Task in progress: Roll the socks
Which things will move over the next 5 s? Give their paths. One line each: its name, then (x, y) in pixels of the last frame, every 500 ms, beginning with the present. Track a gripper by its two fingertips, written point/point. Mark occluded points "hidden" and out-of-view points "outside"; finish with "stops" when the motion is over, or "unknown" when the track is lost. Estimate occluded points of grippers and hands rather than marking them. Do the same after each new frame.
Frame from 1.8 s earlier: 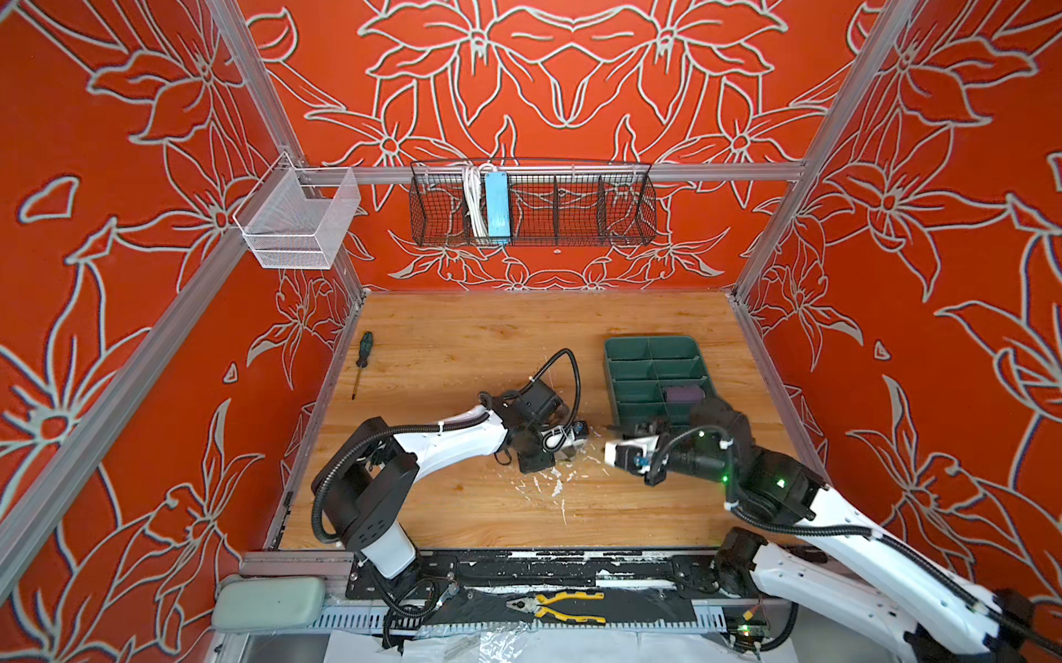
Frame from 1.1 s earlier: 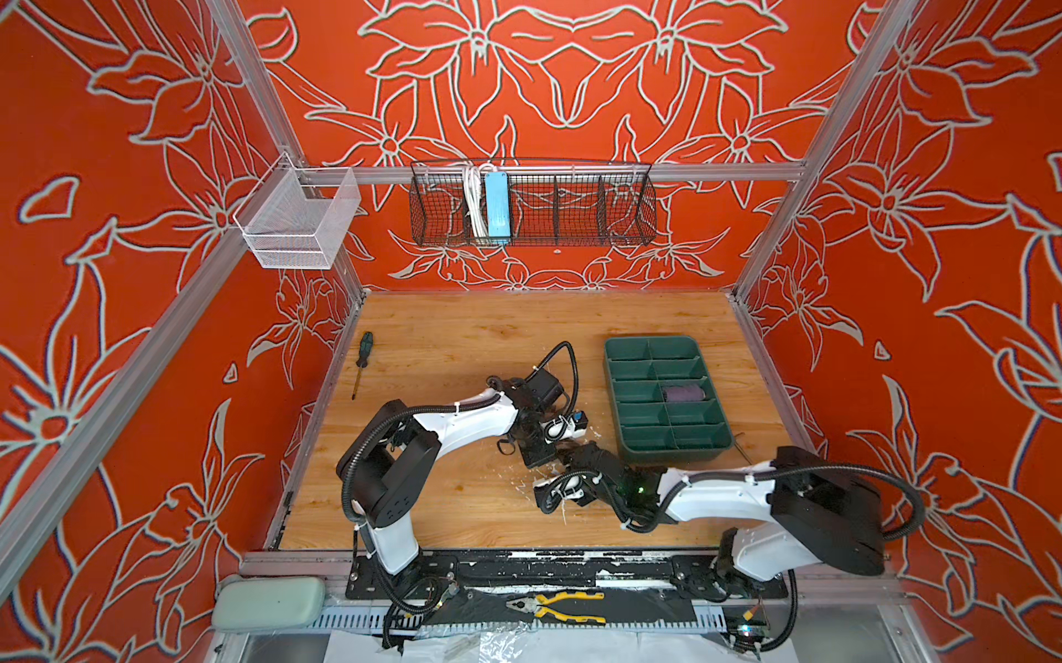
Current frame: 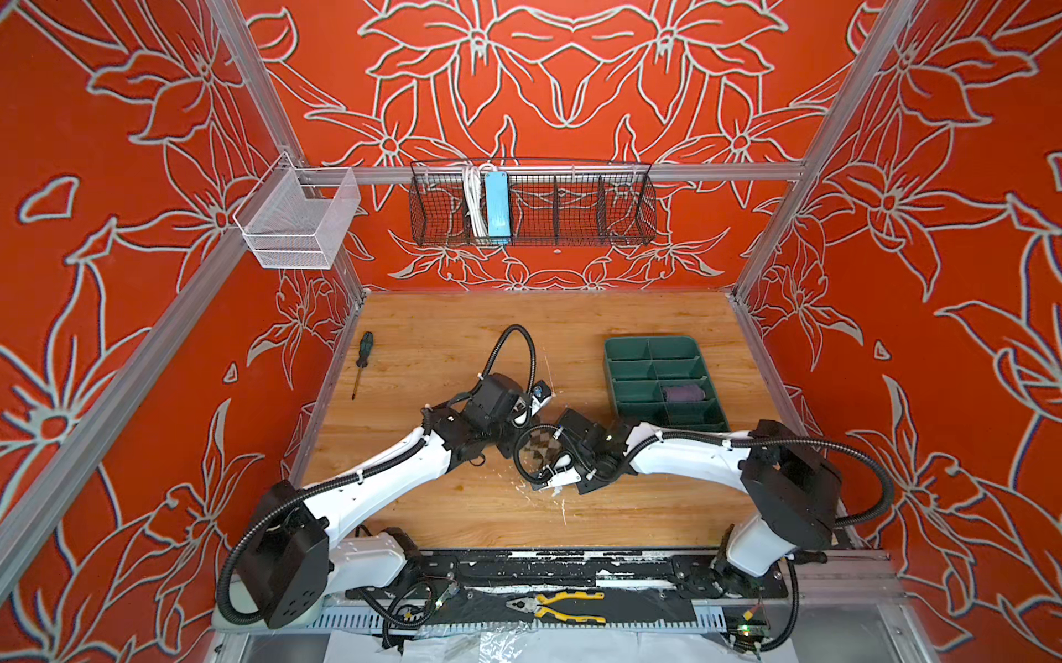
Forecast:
brown argyle socks: (544, 439) (544, 439) (546, 441) hidden (573, 467) (570, 458) (570, 448) (574, 444) (575, 443) (576, 439) (576, 434)
left gripper: (524, 451)/(534, 438) (531, 431)/(543, 424) (549, 428)/(561, 423) (556, 412)/(568, 406) (533, 364)/(543, 347) (539, 433)/(545, 417) (565, 497)/(568, 484) (590, 498)/(592, 484) (595, 494)/(596, 481) stops
right gripper: (561, 476)/(554, 459) (561, 476)/(554, 459) (568, 482)/(561, 466) (579, 488)/(575, 473) (584, 488)/(580, 473) (586, 485)/(579, 473) (589, 479)/(580, 470) (592, 469)/(581, 463) (595, 466)/(583, 459) (601, 462)/(587, 456) (602, 456)/(589, 449)

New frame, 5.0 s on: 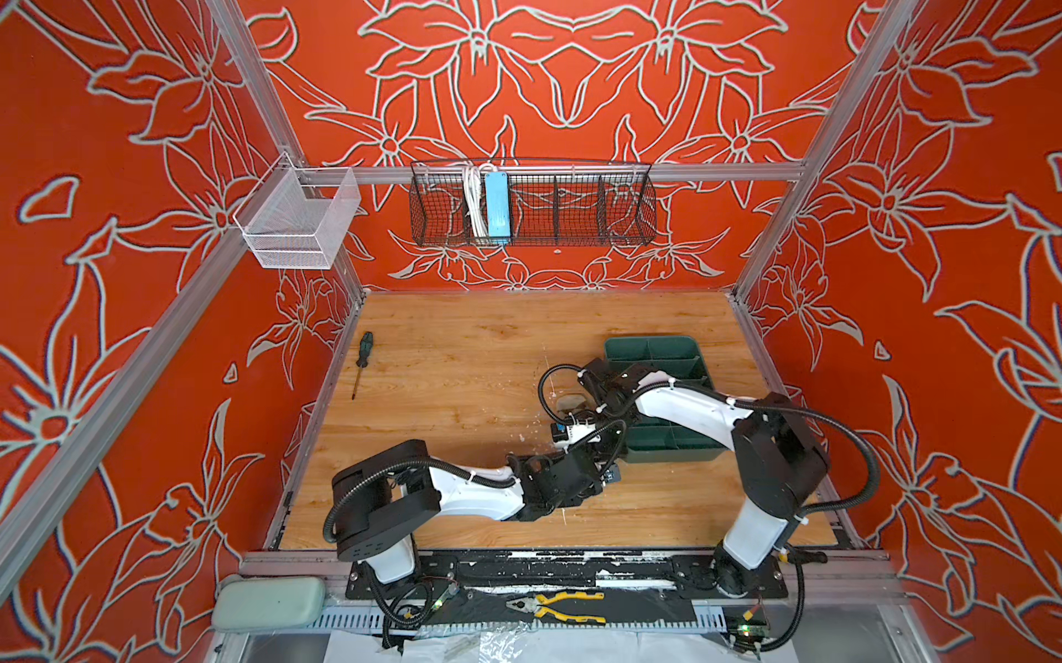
brown argyle socks: (576, 434) (577, 433) (579, 448) (575, 446) (571, 444) (569, 447) (576, 451) (581, 454) stops
left gripper: (597, 489)/(597, 476) (581, 486)/(591, 474) (571, 464)/(582, 456) (563, 458)/(575, 451) (556, 452)/(568, 446) (557, 466)/(566, 456) (575, 488)/(580, 476) (592, 496)/(593, 483) (594, 486)/(597, 473) (585, 483)/(591, 471) (569, 486)/(579, 476)
right gripper: (602, 456)/(589, 449) (652, 421)/(640, 406) (644, 496)/(639, 476) (610, 490)/(604, 472) (576, 484)/(569, 467) (578, 473)/(570, 459) (590, 464)/(579, 454) (597, 457)/(586, 451) (601, 455)/(589, 449) (615, 439)/(601, 427) (639, 411)/(621, 390)

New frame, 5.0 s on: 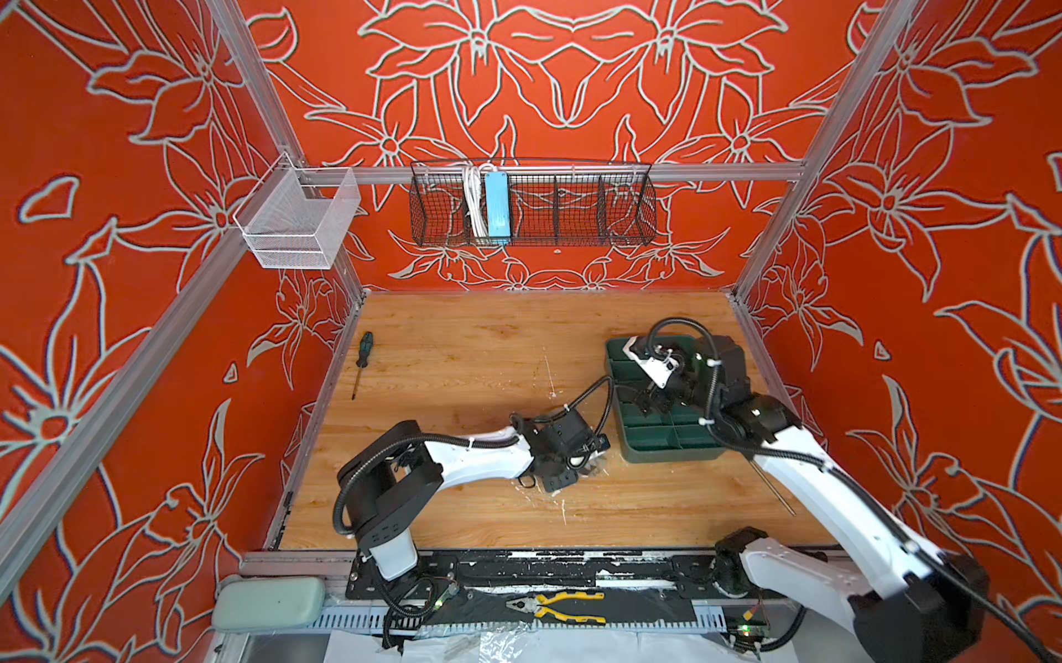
brown argyle socks: (584, 456) (577, 448) (571, 444) (562, 444) (560, 452) (565, 459) (571, 458) (575, 457) (577, 454) (576, 446) (572, 443)
left gripper: (569, 486)/(579, 476) (563, 468)/(573, 459) (557, 458)/(568, 450) (541, 445)/(553, 438) (492, 434)/(508, 412) (489, 455)/(502, 427) (554, 489)/(559, 476) (572, 483)/(577, 470) (573, 475)/(580, 463) (557, 458)/(568, 449) (550, 448)/(562, 440)
right gripper: (639, 411)/(621, 390) (618, 474)/(608, 455) (588, 486)/(582, 469) (570, 471)/(564, 456) (571, 467)/(562, 455) (577, 463)/(566, 455) (582, 456)/(570, 450) (587, 453)/(576, 446) (607, 447)/(596, 438) (645, 438)/(633, 421) (611, 454)/(603, 437)

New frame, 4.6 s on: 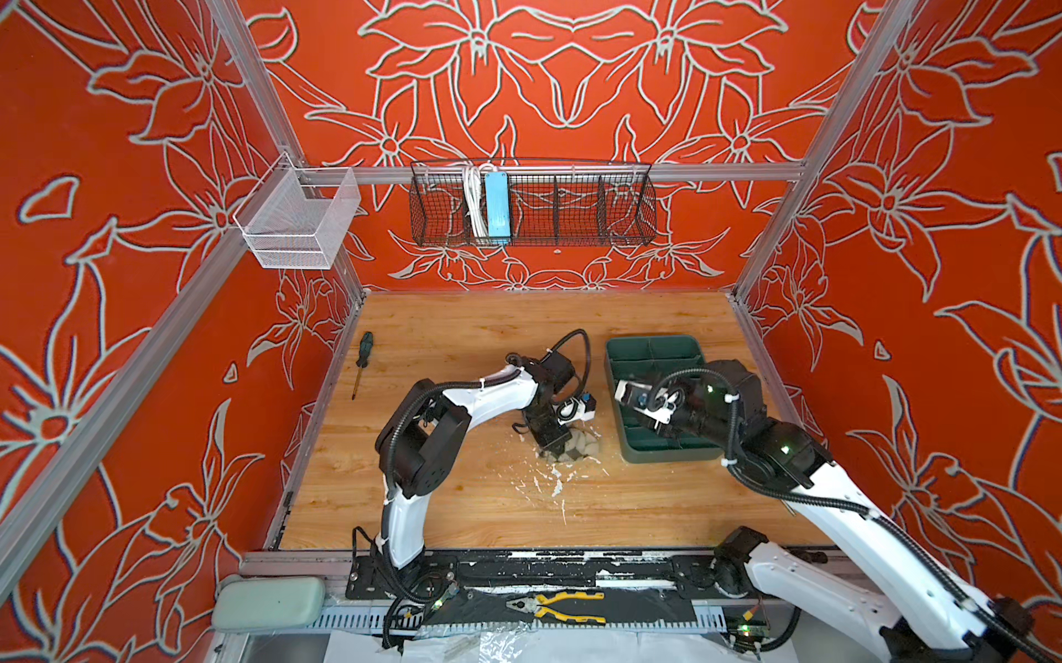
brown argyle socks: (576, 444) (571, 443) (563, 443) (558, 452) (559, 457) (561, 454) hidden hidden hidden (573, 446) (573, 444)
left gripper: (554, 454)/(566, 446) (549, 446)/(561, 439) (540, 438)/(552, 431) (523, 433)/(535, 421) (499, 447)/(512, 428) (512, 480)/(519, 463) (547, 482)/(554, 467) (575, 483)/(581, 470) (565, 481)/(575, 470) (555, 468)/(568, 459) (552, 458)/(564, 450)
right gripper: (652, 436)/(640, 418) (601, 459)/(594, 442) (568, 467)/(563, 452) (569, 467)/(562, 453) (574, 468)/(565, 457) (578, 458)/(568, 450) (581, 455)/(571, 448) (585, 452)/(573, 445) (607, 440)/(594, 430) (640, 426)/(622, 407) (627, 469)/(614, 449)

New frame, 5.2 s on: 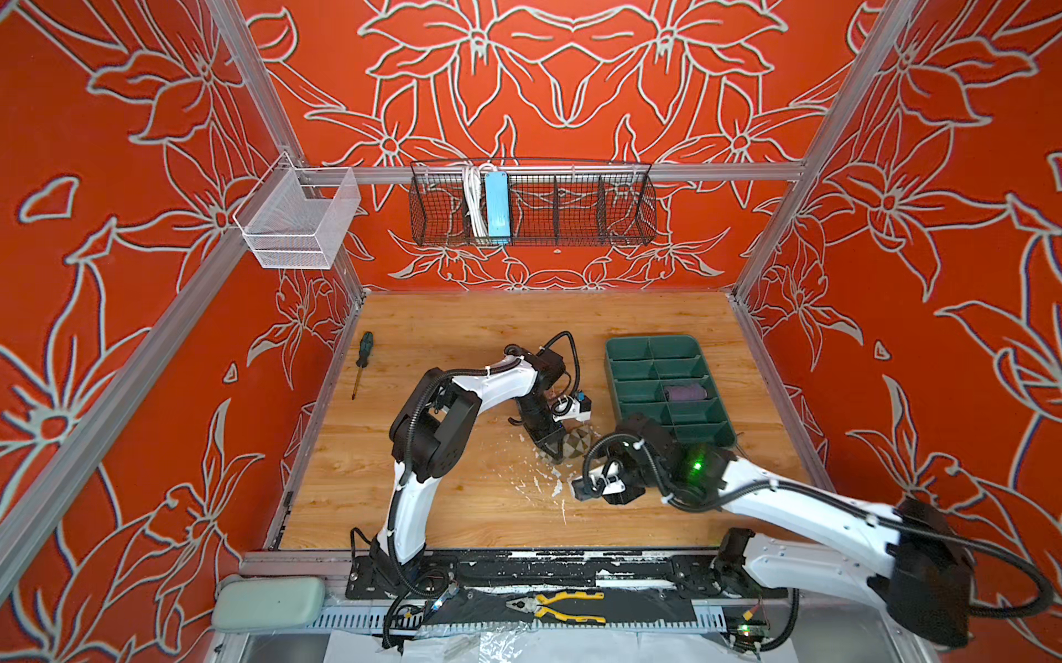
left gripper: (553, 457)/(564, 449) (546, 451)/(558, 443) (542, 449)/(554, 442) (540, 450)/(551, 443) (541, 460)/(553, 451) (541, 461)/(553, 452) (541, 461)/(553, 452) (539, 457)/(551, 451) (536, 456)/(548, 449) (521, 450)/(535, 439) (494, 444)/(513, 420)
right gripper: (607, 501)/(601, 484) (573, 479)/(568, 462) (570, 473)/(565, 457) (570, 469)/(565, 453) (576, 471)/(571, 455) (577, 473)/(572, 456) (576, 476)/(571, 459) (571, 477)/(566, 461) (566, 469)/(561, 452) (569, 469)/(564, 454) (588, 462)/(583, 448)

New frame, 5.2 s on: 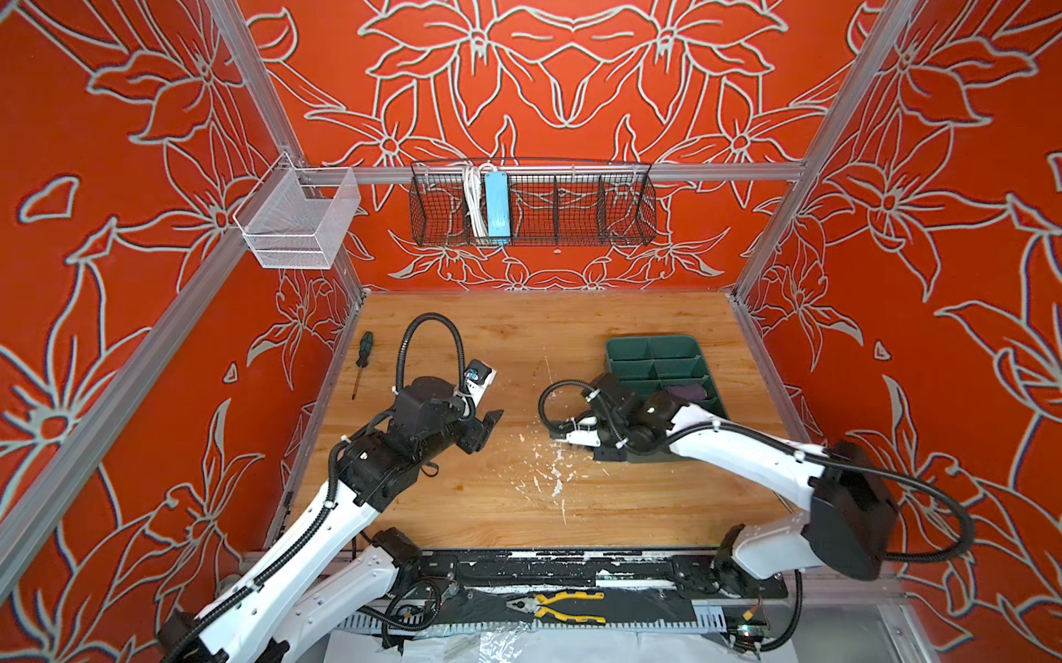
brown argyle socks: hidden hidden hidden (645, 430) (609, 421) (569, 413) stops
green divided tray: (667, 398) (667, 398) (667, 398) (661, 401) (631, 402) (592, 395) stops
purple rolled sock: (685, 393) hidden hidden hidden hidden (611, 391) stops
left gripper: (481, 441)/(503, 411) (473, 456)/(496, 421) (474, 459)/(497, 425) (474, 461)/(497, 428) (471, 462)/(494, 428) (466, 462)/(490, 427) (464, 460)/(486, 424) (463, 437)/(475, 401) (455, 423)/(459, 389) (441, 433)/(445, 403) (451, 428)/(458, 398)
right gripper: (599, 457)/(594, 444) (650, 416)/(644, 404) (654, 431)/(645, 422) (647, 437)/(637, 431) (612, 429)/(601, 423) (573, 420)/(561, 415) (567, 418)/(554, 413) (604, 394)/(588, 377) (651, 397)/(639, 369) (679, 439)/(679, 409) (664, 424)/(662, 396)

